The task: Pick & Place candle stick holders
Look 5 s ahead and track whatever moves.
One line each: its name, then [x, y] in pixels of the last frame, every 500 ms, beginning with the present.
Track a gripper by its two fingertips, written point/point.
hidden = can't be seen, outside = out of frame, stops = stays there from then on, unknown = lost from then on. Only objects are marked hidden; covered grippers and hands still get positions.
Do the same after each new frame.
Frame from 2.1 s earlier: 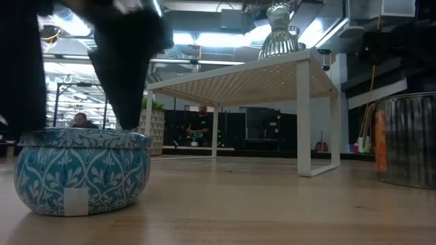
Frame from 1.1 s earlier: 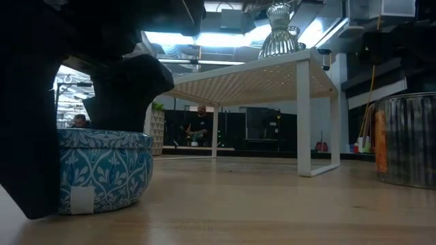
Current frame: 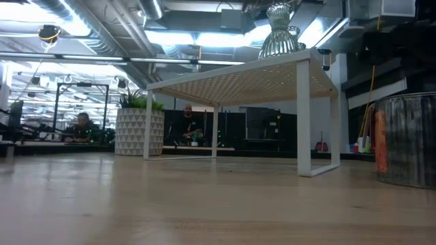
blue floral patterned candle tin: hidden hidden [194, 0] [222, 2] [223, 24] [225, 46] [226, 68] [226, 69] [227, 69] [233, 69] [239, 68]
robot's left gripper: outside outside [207, 1]/outside [226, 9]/outside [238, 56]/[245, 45] [239, 63]/[248, 50] [237, 78]/[246, 67] [237, 82]/[246, 74] [234, 75]/[242, 65] [208, 82]/[213, 73] [222, 73]/[225, 68]
robot's right gripper: [391, 24]/[364, 31] [391, 24]/[364, 31] [391, 24]/[364, 31] [391, 24]/[364, 31] [392, 29]/[364, 35] [392, 29]/[364, 35] [392, 31]/[364, 37] stops

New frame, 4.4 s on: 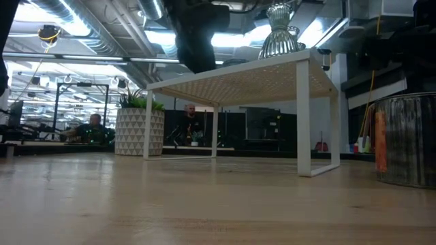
blue floral patterned candle tin: [232, 69] [237, 68] [246, 67] [249, 67] [253, 67] hidden hidden hidden hidden hidden hidden
robot's left gripper: [208, 83]/[213, 74] [217, 76]/[221, 70] [227, 70]/[229, 68] [239, 54]/[239, 53] [251, 67]/[251, 67] [246, 74]/[246, 74] [222, 66]/[222, 66] [209, 25]/[209, 25] outside outside outside
robot's right gripper: [392, 33]/[364, 39] [392, 33]/[364, 39] [392, 33]/[364, 39] [392, 33]/[364, 39] [392, 33]/[364, 39] [392, 33]/[364, 39] [392, 33]/[364, 39] [392, 33]/[364, 39] [392, 33]/[364, 39] outside [419, 10]/[385, 37]

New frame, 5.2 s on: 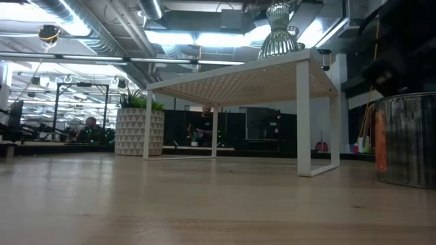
metal candle can with orange tag: [418, 140] [418, 140] [418, 140] [410, 140] [377, 138] [362, 137] [345, 137] [337, 137] [337, 137] [337, 137] [317, 137]
robot's left gripper: outside outside outside outside [167, 4]/outside [197, 10]/outside [265, 6]/[264, 0] outside outside/[325, 4] [341, 57]/[344, 63] [316, 89]/[315, 91]
robot's right gripper: outside/[409, 66] outside/[416, 75] outside/[412, 103] [434, 125]/[396, 127] [421, 119]/[378, 124] [401, 111]/[365, 122] [379, 89]/[354, 109] [405, 75]/[377, 106] outside/[378, 30] outside outside

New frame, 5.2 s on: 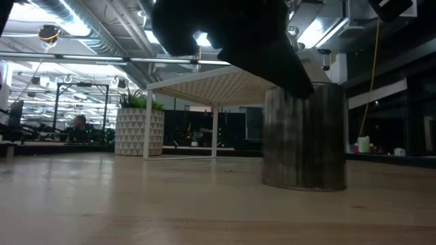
metal candle can with orange tag: [305, 137] [226, 138] [152, 138] [98, 137] [47, 136] [16, 136] [0, 135] hidden hidden hidden hidden
robot's left gripper: [303, 94]/[302, 95] [195, 92]/[195, 92] [187, 39]/[187, 39] outside outside outside outside outside outside outside outside

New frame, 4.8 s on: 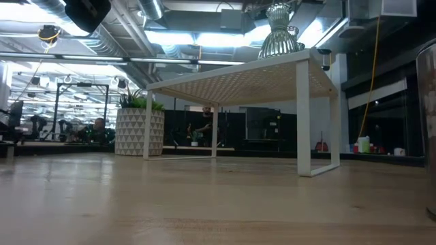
jasmine-labelled candle can with orange tag: [435, 128] [435, 128] [383, 123] [354, 121] stops
robot's right gripper: outside outside outside/[401, 82] outside outside outside outside outside outside/[418, 17] outside/[420, 10] outside/[394, 30]

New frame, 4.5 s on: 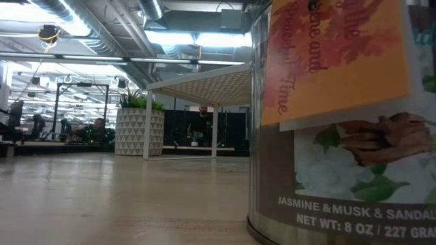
jasmine-labelled candle can with orange tag: [353, 121] [353, 121] [353, 121] [353, 121] [257, 123] [161, 124] [99, 120] [60, 112] [20, 104] [14, 115] [15, 125]
robot's left gripper: outside outside outside outside [272, 36]/[265, 37] [139, 52]/[139, 52] [20, 59]/[19, 59] outside outside outside outside
robot's right gripper: outside/[420, 10] outside/[394, 30] stops

